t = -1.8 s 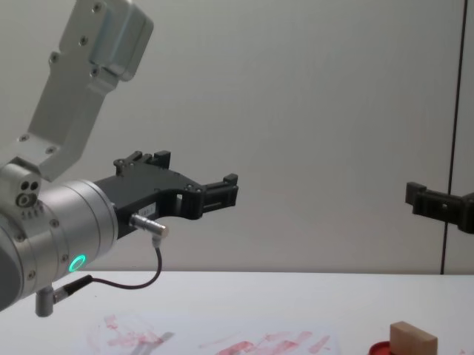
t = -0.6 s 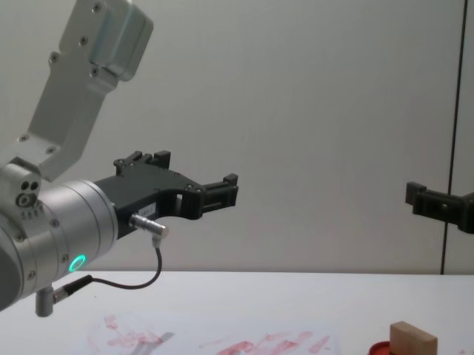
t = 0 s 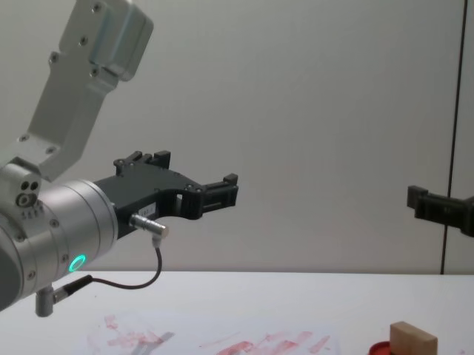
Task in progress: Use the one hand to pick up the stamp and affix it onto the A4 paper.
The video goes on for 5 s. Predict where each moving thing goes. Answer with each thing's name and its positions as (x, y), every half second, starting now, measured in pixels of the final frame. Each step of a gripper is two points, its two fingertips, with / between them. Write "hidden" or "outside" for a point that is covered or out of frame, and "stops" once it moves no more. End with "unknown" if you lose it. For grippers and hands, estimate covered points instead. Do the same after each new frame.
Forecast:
wooden block stamp: (413, 344) (413, 344) (413, 344) (413, 344) (413, 344) (413, 344) (415, 343) (410, 341) (397, 337) (382, 314) (339, 283)
round red ink pad: (400, 354) (400, 354) (400, 354) (400, 354) (400, 354) (400, 354) (402, 354) (399, 353) (392, 349) stops
right gripper: (413, 196)/(473, 175) (427, 233)/(473, 209) (417, 271)/(469, 246) (408, 308)/(464, 282) (397, 337)/(455, 310) (387, 351)/(444, 325) (395, 354)/(437, 335) (406, 354)/(428, 342) (399, 352)/(420, 344) (384, 329)/(406, 321) (342, 299)/(364, 292)

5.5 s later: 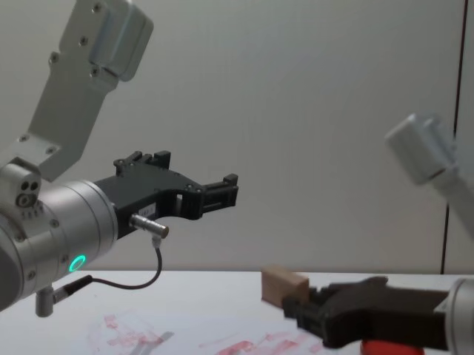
wooden block stamp: (284, 288) (284, 312) (284, 336) (285, 354) (287, 354) (289, 300) (317, 256) (363, 254) (399, 284) (408, 304) (400, 313)
right gripper: (290, 305)/(310, 296) (289, 323)/(309, 317) (289, 341)/(309, 338) (290, 354)/(309, 354) (292, 354)/(311, 354) (292, 309)/(312, 305) (319, 273)/(340, 266) (366, 272)/(387, 264) (402, 302)/(424, 294) (411, 322)/(432, 313) (398, 328)/(424, 316)

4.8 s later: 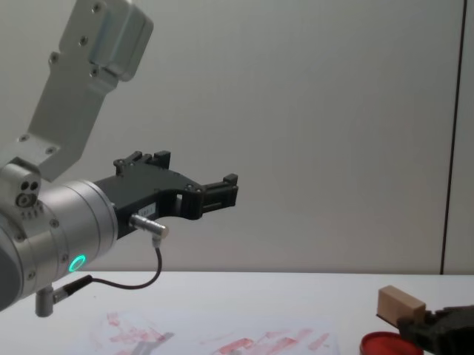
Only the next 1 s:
wooden block stamp: (401, 308) (398, 320) (395, 331)
right gripper: (404, 327)/(425, 317) (388, 331)/(423, 314) (371, 334)/(420, 310)

